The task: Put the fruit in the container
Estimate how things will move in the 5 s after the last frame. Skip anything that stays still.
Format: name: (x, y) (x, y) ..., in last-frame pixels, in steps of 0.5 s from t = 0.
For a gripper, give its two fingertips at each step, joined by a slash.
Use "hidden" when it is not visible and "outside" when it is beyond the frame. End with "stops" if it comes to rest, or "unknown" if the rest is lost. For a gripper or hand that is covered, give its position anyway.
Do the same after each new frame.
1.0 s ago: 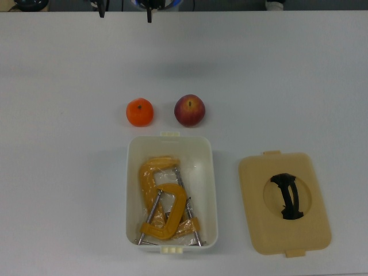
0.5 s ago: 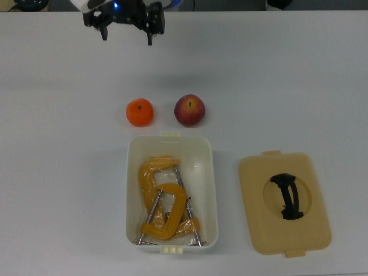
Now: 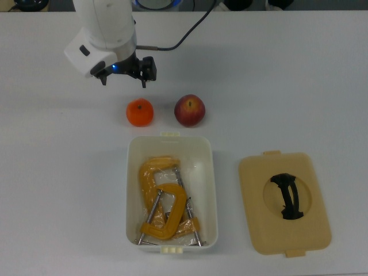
orange mandarin: (140, 112) (140, 112) (140, 112) (138, 107) (130, 99) (151, 142) (163, 174) stops
red apple: (190, 110) (190, 110) (190, 110) (190, 110) (190, 110) (190, 110) (190, 110) (190, 110) (190, 110) (192, 109) (185, 86)
gripper: (106, 82)/(143, 84) (115, 105)/(148, 105) (122, 109)/(155, 108) (127, 111)/(153, 111) (113, 90)/(145, 88) (136, 145)/(169, 142) (140, 144)/(181, 142) (172, 104)/(208, 98) (180, 106)/(211, 100) (178, 109)/(206, 103) (168, 83)/(200, 78)

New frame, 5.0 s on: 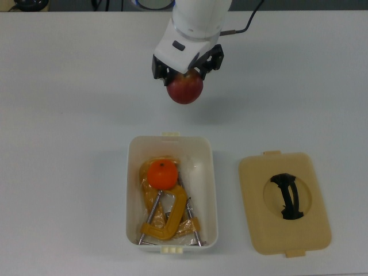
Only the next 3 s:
red apple: (185, 86) (175, 127) (181, 157) (193, 170) stops
gripper: (168, 83)/(200, 78) (156, 122)/(193, 120) (159, 149)/(196, 148) (144, 110)/(184, 112) (131, 83)/(172, 87) (130, 75)/(171, 80) unknown

